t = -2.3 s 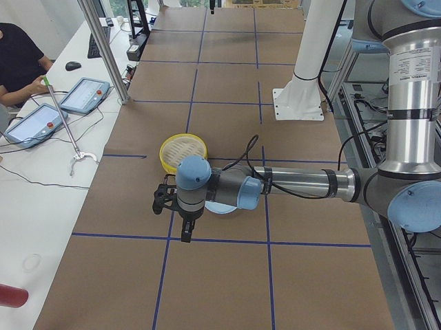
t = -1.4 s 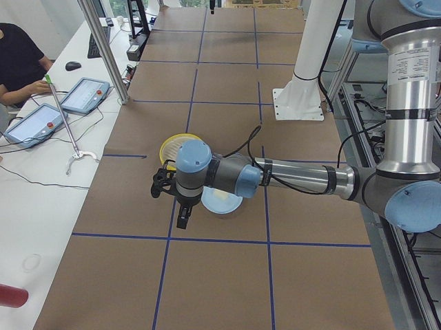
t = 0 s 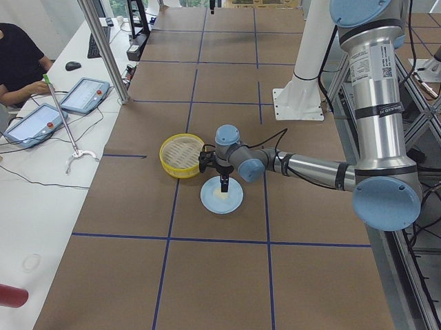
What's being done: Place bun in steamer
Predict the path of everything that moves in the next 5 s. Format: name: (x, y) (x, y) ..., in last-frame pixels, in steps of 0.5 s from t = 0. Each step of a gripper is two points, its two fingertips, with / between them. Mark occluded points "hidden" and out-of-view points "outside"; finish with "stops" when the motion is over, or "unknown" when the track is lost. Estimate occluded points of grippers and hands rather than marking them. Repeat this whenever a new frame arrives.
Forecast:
white bun: (221, 194) (221, 194) (221, 194) (221, 194) (221, 194) (221, 194) (221, 192) (219, 184) (216, 175) (184, 142) (181, 142)
robot's left gripper: (223, 191)/(224, 174) (224, 196)/(224, 179) (220, 200)/(220, 183) (219, 202)/(220, 185) (219, 202)/(220, 185) (219, 202)/(220, 188) (219, 197)/(219, 193) (219, 190)/(220, 188) (213, 175)/(214, 173) (185, 144)/(186, 143) (177, 137)/(177, 136)

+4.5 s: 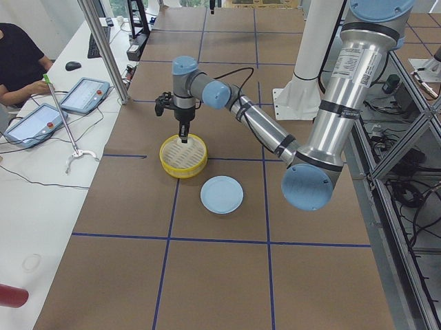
robot's left gripper: (185, 144)/(185, 143) (177, 137)/(177, 136) (180, 143)/(181, 140) (180, 152)/(180, 149) (184, 154)/(186, 149) (184, 155)/(186, 147) (182, 151)/(185, 140) (175, 142)/(178, 127) (164, 149)/(170, 132) (171, 199)/(178, 178) (202, 245)/(207, 220)

